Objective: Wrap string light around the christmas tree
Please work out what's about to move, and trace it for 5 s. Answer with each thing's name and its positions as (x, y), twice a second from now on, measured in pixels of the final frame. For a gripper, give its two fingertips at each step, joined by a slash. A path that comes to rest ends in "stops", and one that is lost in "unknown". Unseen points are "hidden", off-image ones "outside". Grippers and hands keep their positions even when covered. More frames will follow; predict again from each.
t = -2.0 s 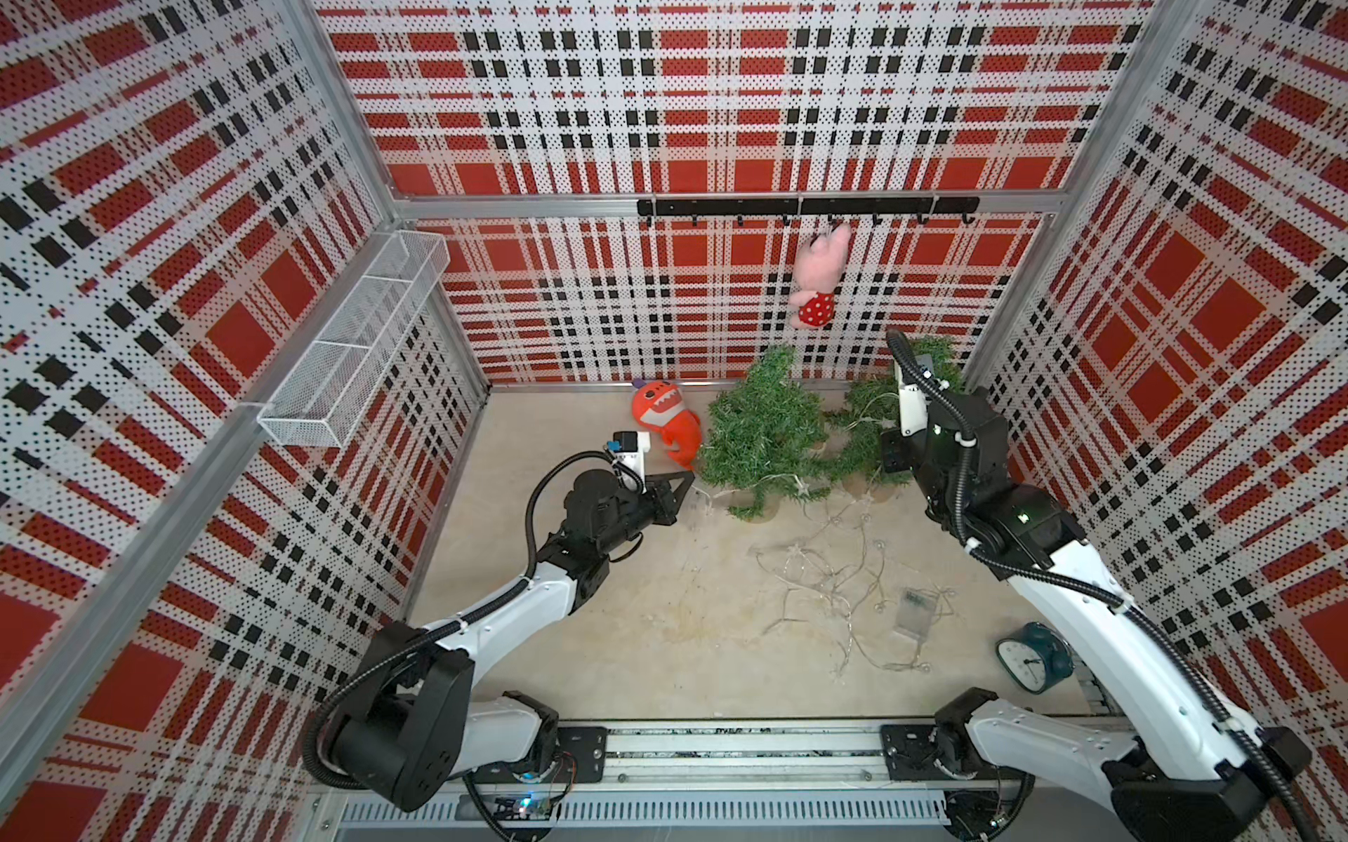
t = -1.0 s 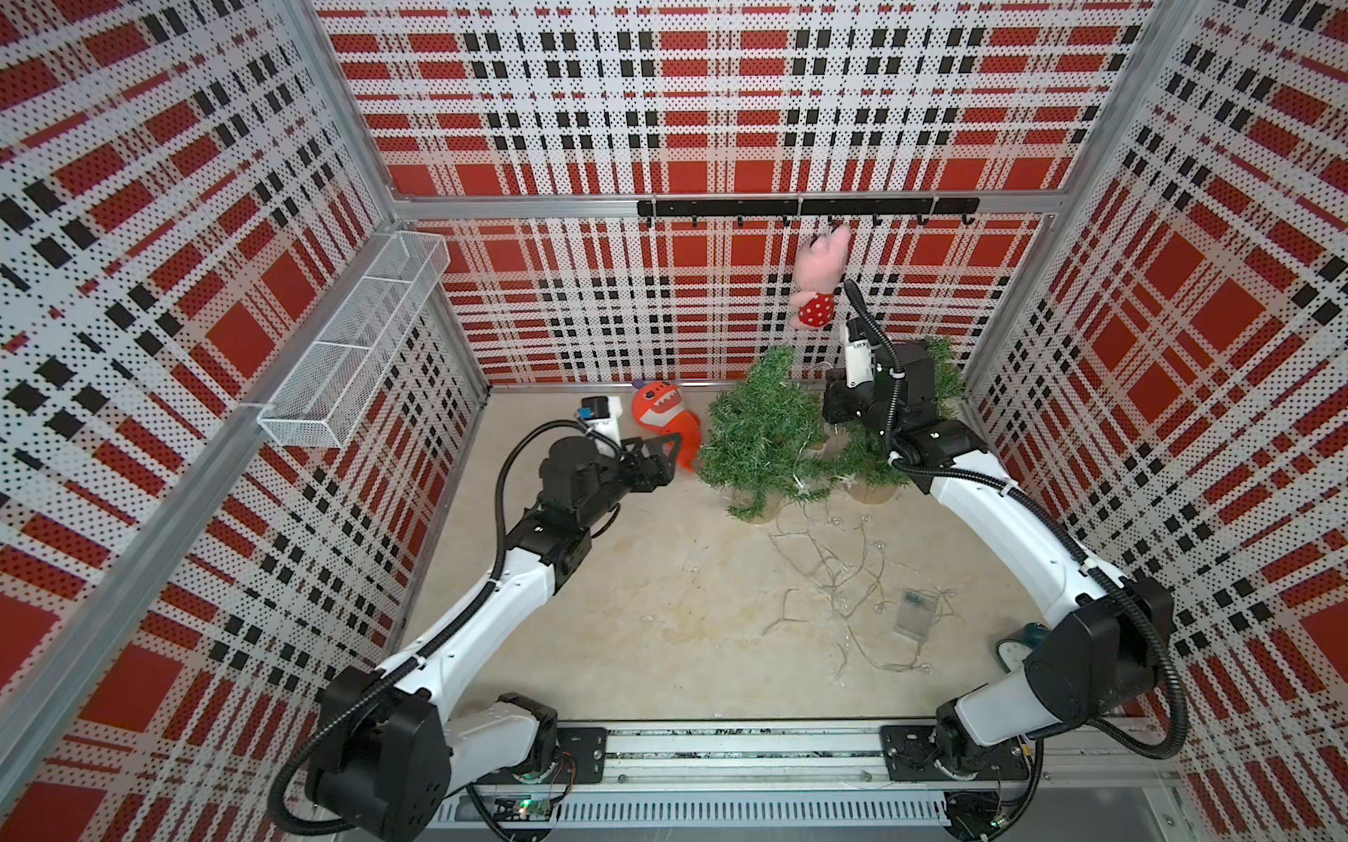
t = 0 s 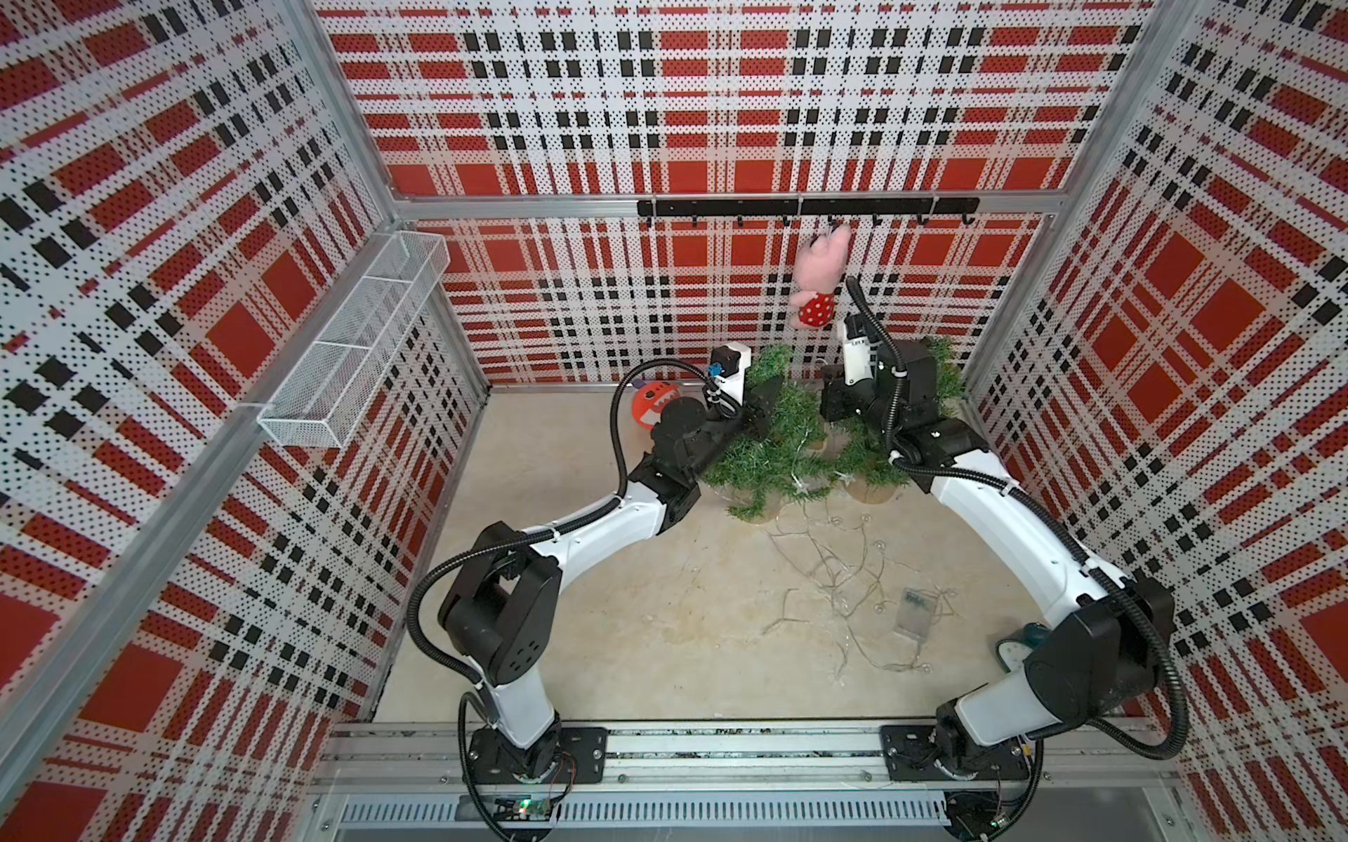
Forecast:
small green christmas tree: (765, 440) (737, 457) (661, 476) (653, 518) (644, 529) (652, 530) stops
string light with stars: (798, 476) (765, 459) (687, 488) (678, 516) (674, 512) (678, 515) (680, 513) (681, 511) (683, 509) (685, 502) (688, 493)
robot's left gripper: (766, 367)/(782, 374) (733, 368)/(741, 371) (650, 391)/(658, 394) (636, 433)/(650, 439) (594, 420)/(628, 440) (576, 378)/(613, 400) (615, 408)/(646, 418) (653, 420)/(679, 437) (678, 424)/(702, 452) (707, 436)/(724, 467) (671, 433)/(694, 462)
robot's right gripper: (824, 369)/(826, 369) (774, 369)/(776, 368) (714, 391)/(716, 390) (682, 410)/(684, 408) (670, 412)/(671, 411) (668, 415)/(669, 413) (669, 403)/(671, 401) (669, 403)/(670, 401) (672, 392)/(673, 390) (672, 380)/(673, 378) (682, 367)/(684, 365)

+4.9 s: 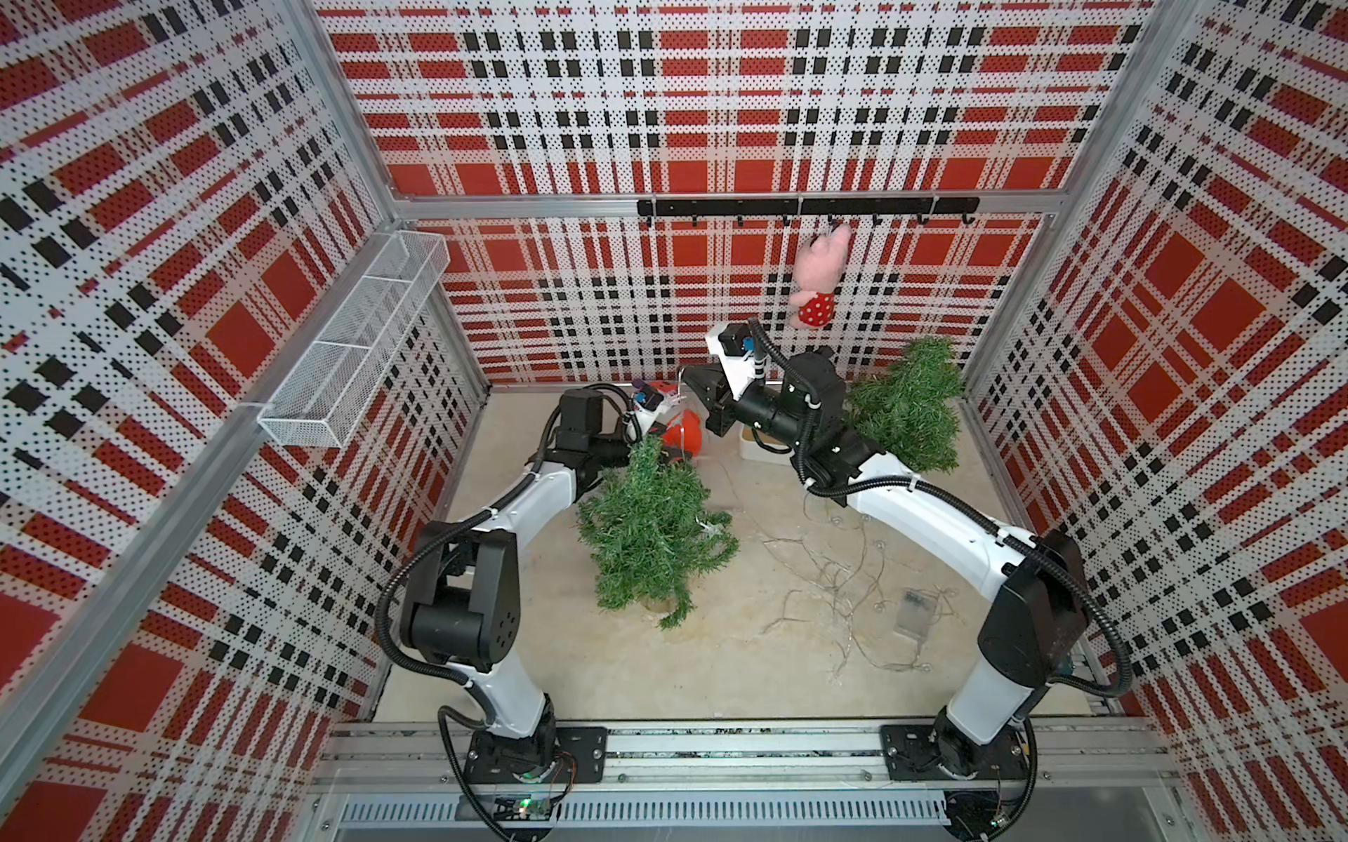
string light with stars: (687, 495) (693, 488) (693, 488) (696, 481) (700, 474) (702, 477) (705, 503) (701, 516) (695, 512) (674, 495) (650, 483)
robot's left gripper: (671, 431)/(694, 458) (708, 446)/(727, 478) (720, 431)/(736, 453) (695, 426)/(715, 446) (709, 426)/(730, 453) (728, 422)/(743, 439) (711, 384)/(714, 388) (696, 331)/(700, 336) (707, 329)/(711, 334) (656, 315)/(661, 319) (583, 340)/(590, 342)
robot's right gripper: (680, 369)/(681, 368) (683, 360)/(685, 358) (675, 355)/(676, 354) (684, 353)/(686, 352) (692, 327)/(694, 326) (686, 334)/(688, 333) (718, 409)/(737, 397) (764, 499)/(801, 487) (741, 564)/(776, 556) (736, 501)/(738, 500) (708, 363)/(710, 362)

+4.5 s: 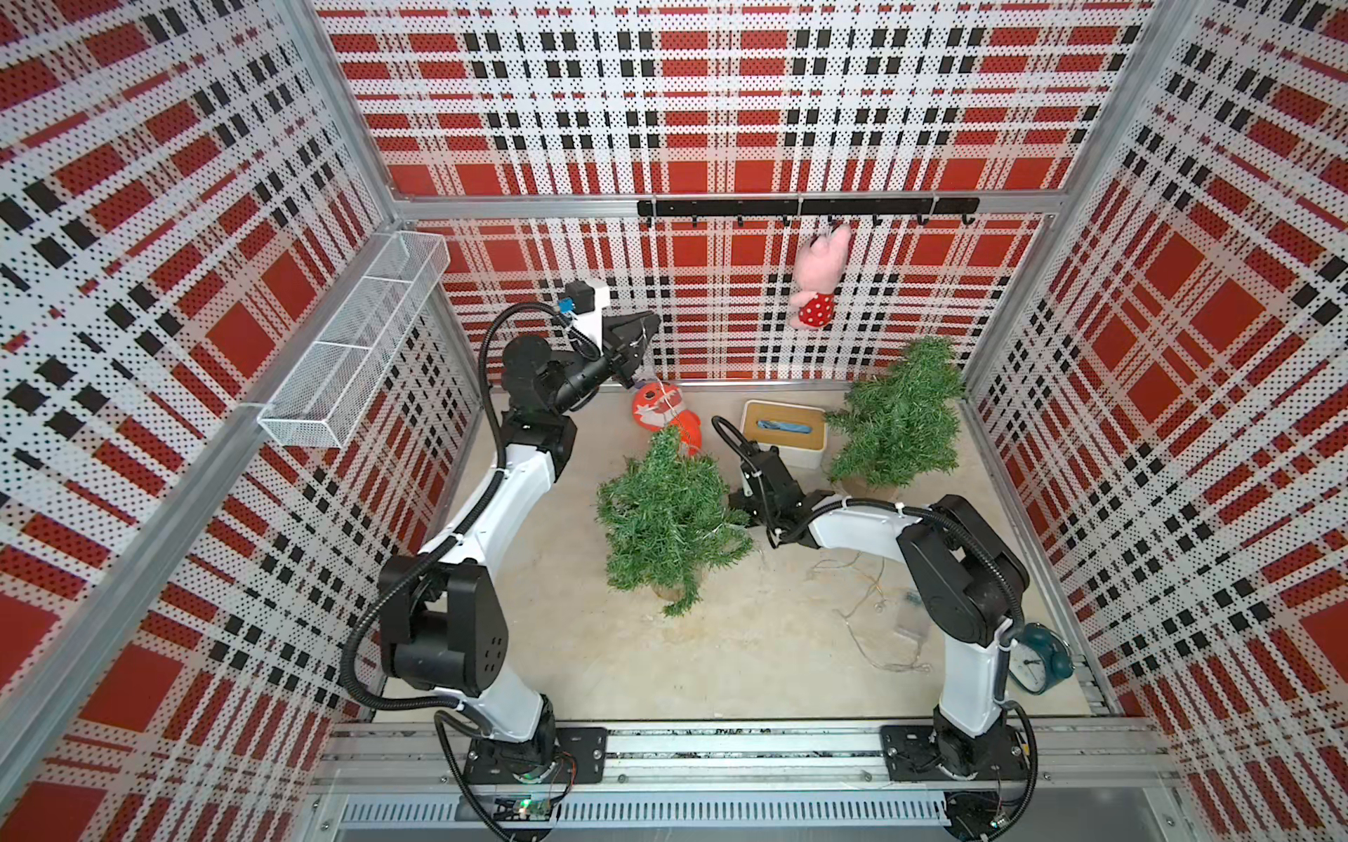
string light with stars: (674, 495) (650, 483) (625, 470) (599, 466) (582, 479) (585, 490) (609, 490) (663, 495) (716, 500) (720, 496) (708, 463)
robot's left gripper: (656, 315)/(661, 319) (583, 340)/(590, 342) (512, 384)/(521, 383) (527, 451)/(536, 450) (562, 487)/(608, 500) (544, 489)/(597, 502) (541, 484)/(598, 494) (591, 479)/(637, 511) (614, 455)/(659, 486) (648, 435)/(694, 468) (658, 404)/(667, 410)
robot's right gripper: (736, 500)/(738, 500) (708, 363)/(710, 362) (660, 311)/(662, 311) (567, 304)/(569, 302) (509, 342)/(511, 340) (504, 345)/(505, 343) (548, 324)/(549, 322) (710, 321)/(711, 319) (835, 297)/(836, 297) (800, 300)/(802, 299) (786, 277)/(788, 277)

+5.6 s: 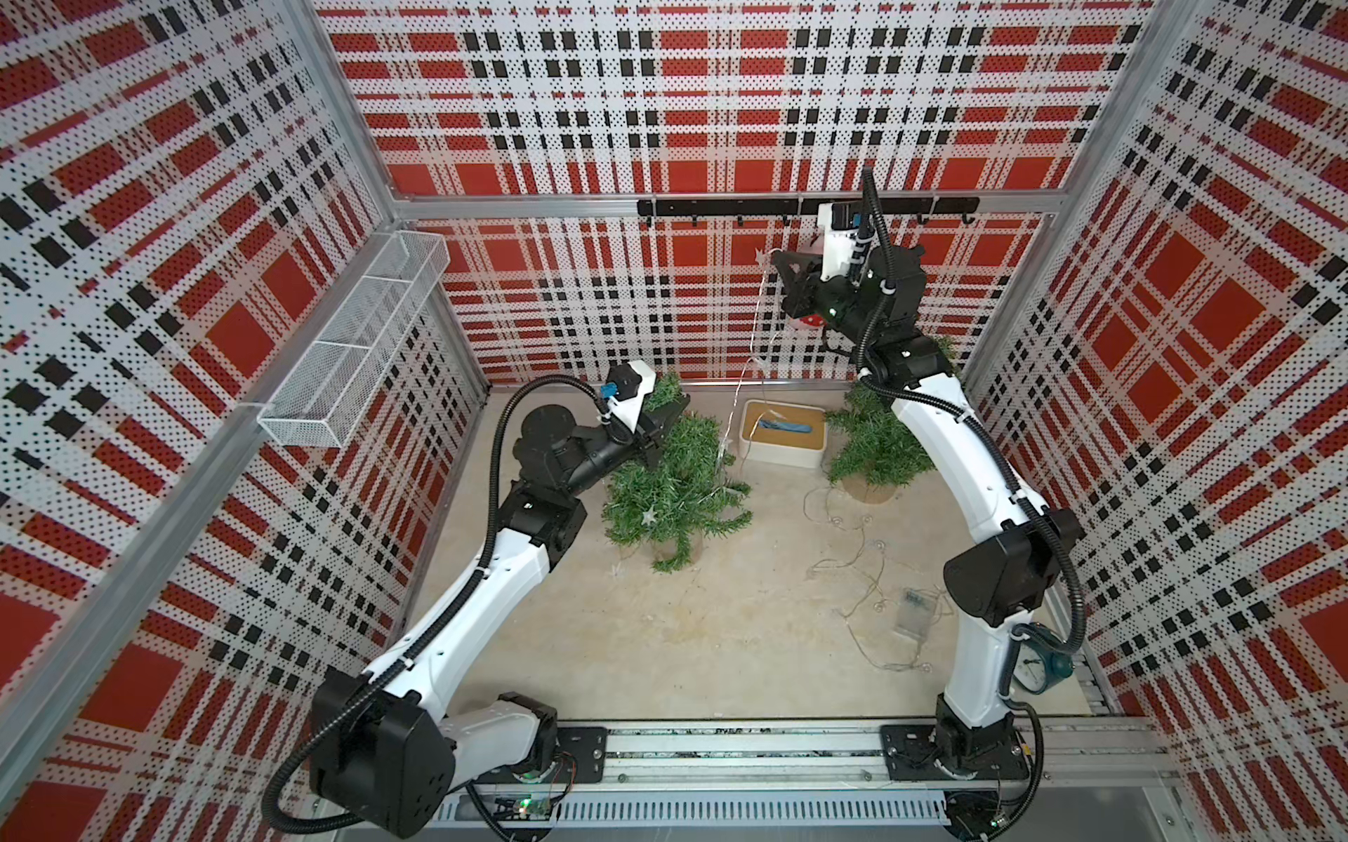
small green christmas tree: (672, 484) (676, 503) (667, 515) (659, 528) (638, 534) (630, 538) (648, 542) (653, 539) (619, 570) (557, 599) (552, 496)
string light with stars: (720, 450) (725, 472) (718, 482) (711, 493) (686, 498) (668, 499) (662, 526) (659, 533) (643, 539) (610, 504) (610, 468)
robot's left gripper: (684, 393)/(690, 400) (684, 416)/(692, 423) (687, 434)/(703, 451) (625, 408)/(670, 447) (585, 395)/(624, 422) (579, 388)/(619, 419) (632, 394)/(666, 425) (627, 386)/(666, 418) (592, 369)/(641, 402) (577, 380)/(632, 412) (508, 413)/(562, 405)
robot's right gripper: (777, 255)/(778, 254) (776, 277)/(778, 277) (780, 284)/(782, 284) (776, 299)/(778, 298) (749, 301)/(750, 300) (689, 295)/(690, 294) (598, 359)/(599, 358) (601, 407)/(602, 406) (610, 361)/(611, 360) (659, 331)/(660, 330) (693, 339)/(694, 339)

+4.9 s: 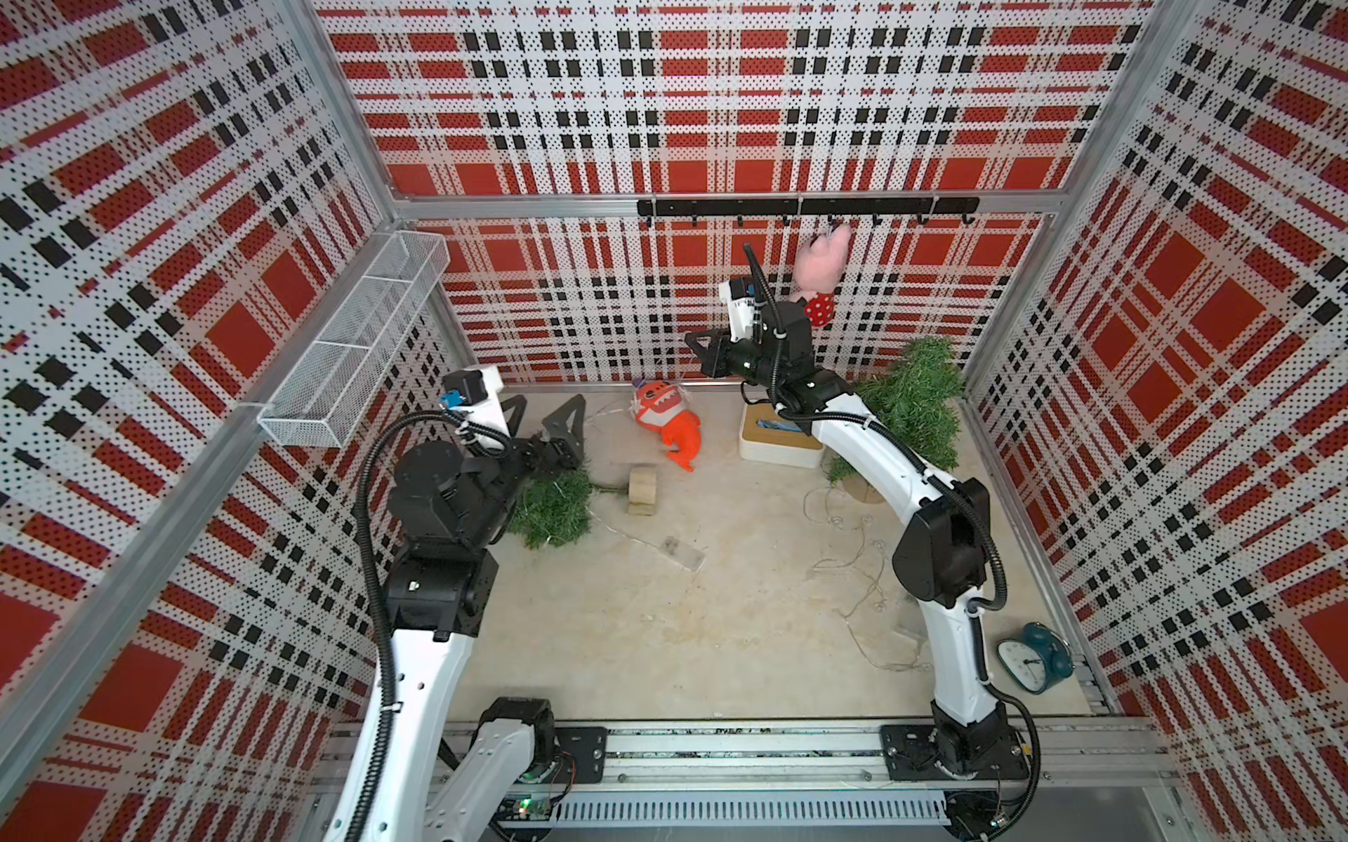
small green christmas tree: (552, 501) (554, 478) (552, 487) (553, 487) (560, 476) (575, 457) (612, 447) (598, 452) (620, 473) (621, 458) (622, 450)
string light with stars: (613, 472) (600, 453) (598, 455) (599, 454) (604, 449) (617, 444) (666, 446) (648, 458) (664, 478) (658, 467) (649, 458)
robot's left gripper: (527, 397)/(583, 399) (486, 477)/(528, 447) (449, 489)/(479, 445) (466, 485)/(489, 443) (490, 470)/(501, 451) (515, 415)/(518, 412) (576, 388)/(579, 387) (566, 404)/(569, 404) (585, 417)/(588, 417) (601, 397)/(603, 397) (605, 402)/(621, 404)
robot's right gripper: (689, 335)/(690, 335) (702, 337)/(703, 337) (700, 336)/(701, 336) (702, 336)/(703, 335) (705, 339)/(706, 339) (715, 345)/(716, 344) (758, 332)/(759, 332) (743, 344)/(744, 343) (734, 346)/(736, 345) (735, 345)/(736, 345) (706, 310)/(707, 310)

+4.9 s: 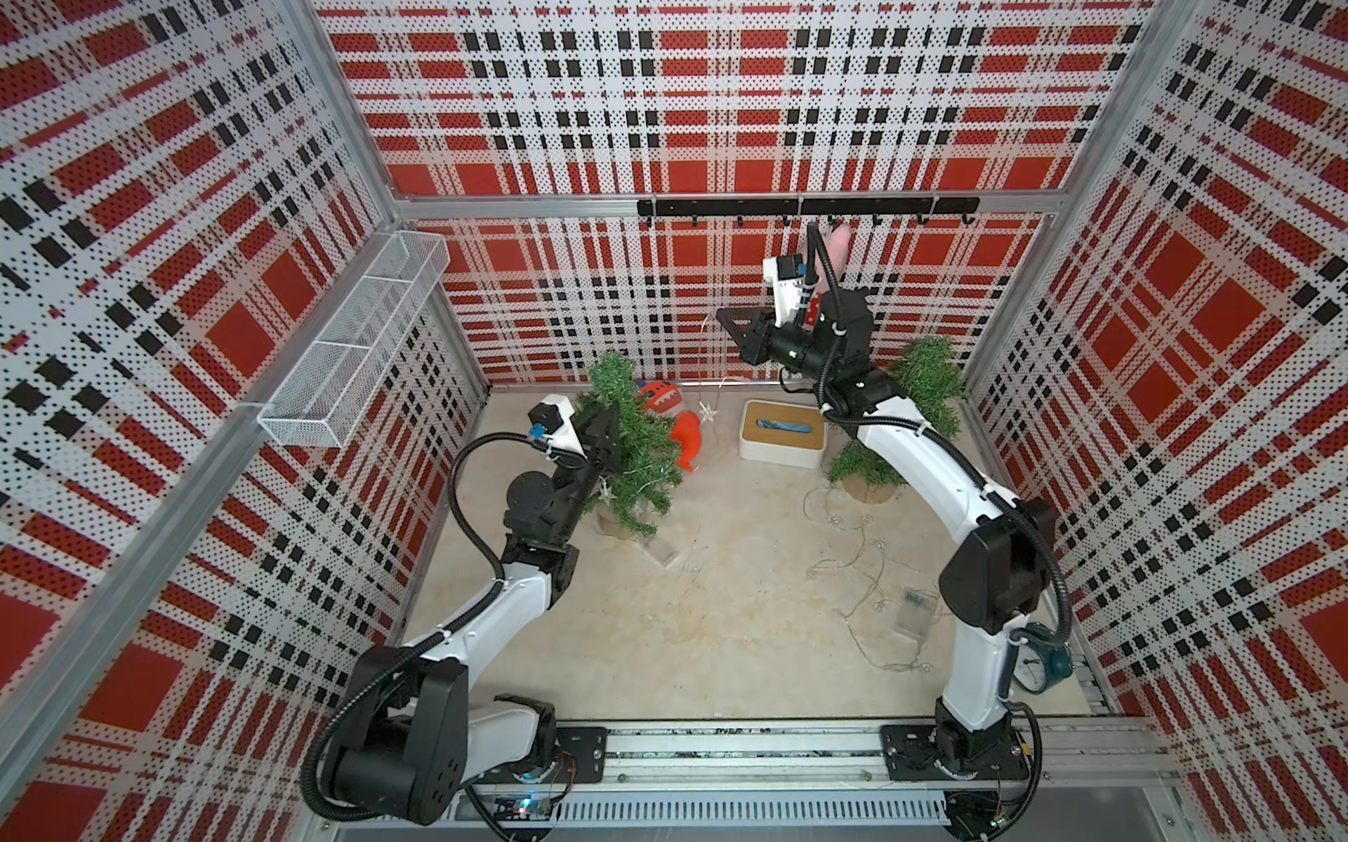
small green christmas tree: (626, 450) (609, 449) (599, 447) (612, 441) (607, 443) stops
string light with stars: (653, 457) (633, 465) (623, 464) (620, 458) (614, 460) (607, 463) (604, 476) stops
robot's left gripper: (610, 402)/(618, 404) (576, 396)/(612, 400) (514, 358)/(553, 362) (548, 335)/(583, 337) (587, 342)/(613, 346) (580, 355)/(581, 355) (551, 377)/(551, 376) (548, 401)/(557, 397) (522, 428)/(548, 416) (560, 454)/(594, 445) (736, 481)/(779, 491)
robot's right gripper: (717, 314)/(718, 314) (665, 328)/(666, 328) (645, 306)/(646, 306) (618, 321)/(619, 321) (605, 328)/(606, 327) (597, 342)/(600, 341) (615, 349)/(631, 342) (631, 364)/(647, 357) (659, 382)/(678, 374) (726, 432)/(752, 426) (812, 458)/(843, 456)

